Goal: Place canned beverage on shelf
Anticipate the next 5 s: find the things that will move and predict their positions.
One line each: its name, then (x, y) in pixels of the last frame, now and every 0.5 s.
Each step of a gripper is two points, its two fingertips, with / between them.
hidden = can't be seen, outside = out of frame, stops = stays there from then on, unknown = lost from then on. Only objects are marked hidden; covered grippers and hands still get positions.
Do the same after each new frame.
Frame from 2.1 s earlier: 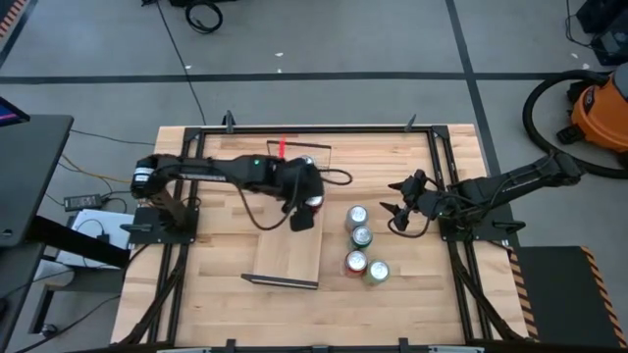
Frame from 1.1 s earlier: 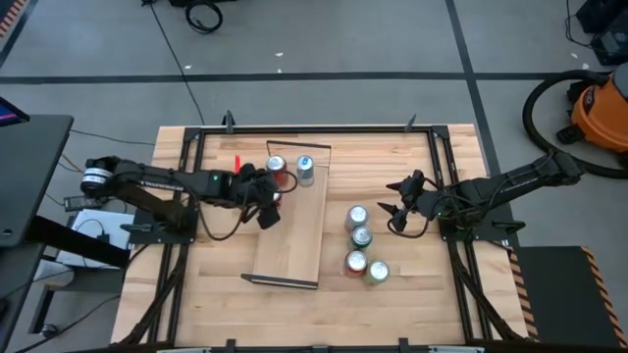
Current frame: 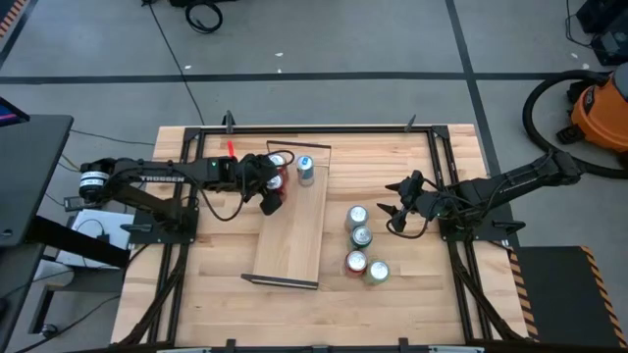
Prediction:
silver soda can: (356, 220) (356, 220) (356, 220) (356, 220) (356, 220) (356, 220) (356, 220) (352, 219) (345, 218) stops
robot's left gripper: (273, 177)/(283, 193) (274, 179)/(284, 197) (274, 181)/(283, 201) (271, 180)/(280, 201) (283, 169)/(291, 192) (313, 199)/(316, 223) (328, 197)/(333, 221) (340, 194)/(347, 216) (341, 197)/(347, 220) (347, 197)/(349, 221) (348, 198)/(352, 220)
robot's right gripper: (377, 204)/(385, 187) (377, 204)/(385, 187) (377, 204)/(385, 187) (377, 204)/(385, 187) (376, 204)/(385, 187) (376, 205)/(384, 188) (376, 220)/(380, 201) (365, 219)/(370, 200) (355, 219)/(360, 200) (368, 214)/(373, 196) (369, 216)/(374, 198)

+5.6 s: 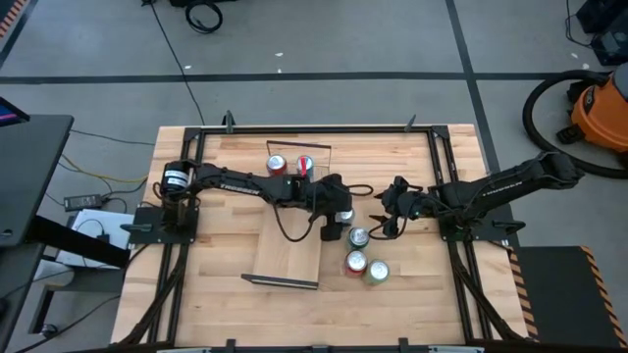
silver soda can: (343, 218) (345, 218) (344, 215) (332, 202) (314, 196) (308, 191) (307, 188) (307, 188) stops
robot's left gripper: (351, 200)/(351, 224) (347, 203)/(347, 226) (348, 204)/(347, 223) (334, 186)/(335, 207) (317, 182)/(319, 202) (308, 181)/(312, 200) (305, 172)/(312, 191) (305, 175)/(313, 195) (305, 178)/(312, 199) (304, 177)/(313, 201) (309, 174)/(316, 199)

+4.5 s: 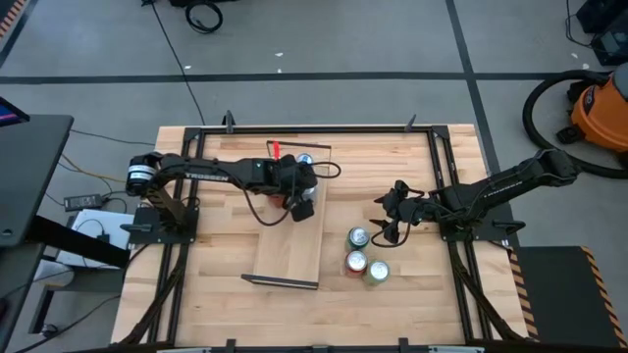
dark green soda can: (357, 241) (357, 241) (356, 240) (355, 238) (350, 231) (348, 228) (348, 229) (348, 229) (339, 223) (331, 217) hidden
robot's left gripper: (304, 177)/(313, 201) (309, 174)/(316, 199) (325, 187)/(330, 216) (344, 211)/(346, 238) (346, 207)/(349, 234) (348, 204)/(356, 230) (352, 208)/(359, 234) (347, 210)/(353, 234) (348, 210)/(351, 230) (325, 200)/(328, 222) (297, 215)/(298, 237)
robot's right gripper: (369, 220)/(374, 202) (369, 220)/(374, 202) (375, 238)/(376, 220) (369, 248)/(367, 229) (360, 231)/(362, 212) (366, 224)/(369, 205) (371, 222)/(375, 204) stops

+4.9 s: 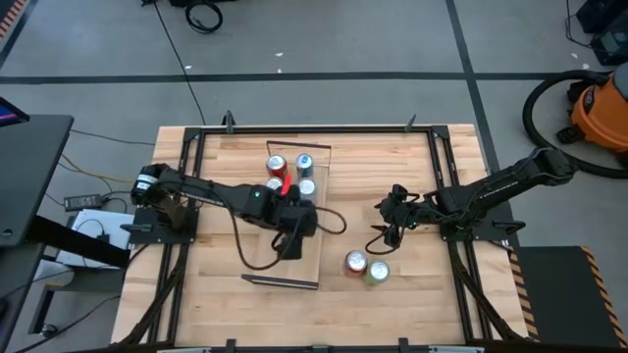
robot's left gripper: (302, 213)/(303, 235) (288, 208)/(290, 230) (278, 202)/(282, 223) (272, 200)/(277, 220) (272, 199)/(277, 222) (273, 195)/(278, 220) (293, 203)/(296, 230) (314, 210)/(317, 238) (345, 224)/(345, 253) (359, 239)/(358, 267) (362, 248)/(358, 275)
robot's right gripper: (371, 227)/(375, 208) (371, 227)/(375, 208) (370, 227)/(373, 208) (370, 227)/(373, 208) (370, 227)/(373, 208) (370, 227)/(373, 208) (370, 233)/(371, 214) (375, 246)/(374, 225) (384, 247)/(385, 225) (392, 243)/(396, 222) (392, 243)/(395, 222)

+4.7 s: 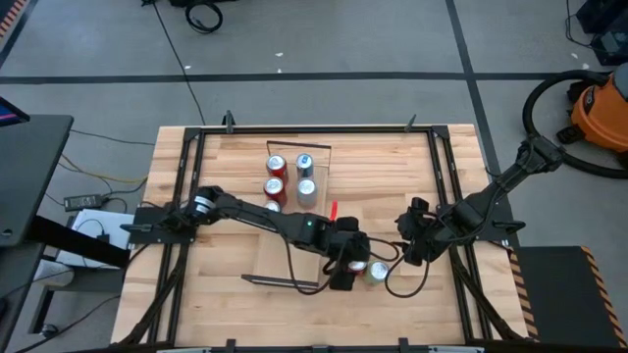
red soda can: (356, 266) (355, 266) (352, 259) (348, 253) hidden hidden hidden (308, 222) (306, 217) stops
robot's left gripper: (361, 246)/(358, 274) (363, 248)/(358, 275) (364, 253)/(359, 274) (360, 238)/(356, 259) (340, 219)/(338, 242) (329, 210)/(328, 232) (324, 212)/(323, 233) (315, 201)/(317, 223) (309, 205)/(311, 226) (306, 198)/(309, 222) (305, 196)/(308, 222)

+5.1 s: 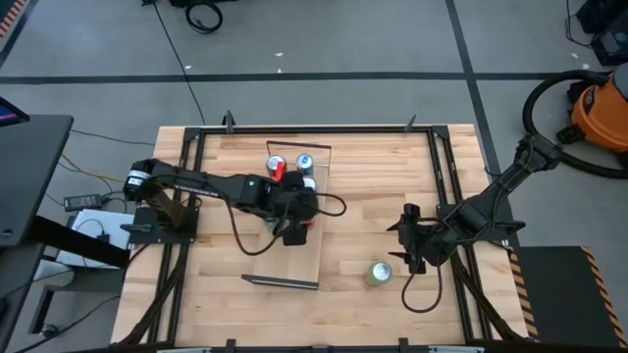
light green soda can: (379, 275) (379, 275) (379, 275) (370, 261) (361, 253) (351, 249) (343, 245) (343, 244) (340, 241) stops
robot's left gripper: (309, 196)/(310, 222) (333, 215)/(333, 243) (347, 219)/(346, 248) (351, 229)/(349, 257) (349, 227)/(347, 255) (348, 228)/(346, 256) (344, 229)/(348, 256) (344, 224)/(349, 251) (337, 216)/(347, 240) (335, 216)/(343, 241) (348, 213)/(351, 240)
robot's right gripper: (389, 253)/(388, 231) (397, 266)/(395, 244) (391, 286)/(391, 265) (376, 277)/(380, 257) (363, 262)/(364, 241) (355, 247)/(356, 227) (367, 256)/(371, 236) (362, 263)/(365, 242) (351, 254)/(359, 236) (355, 256)/(361, 236) (370, 252)/(377, 233)

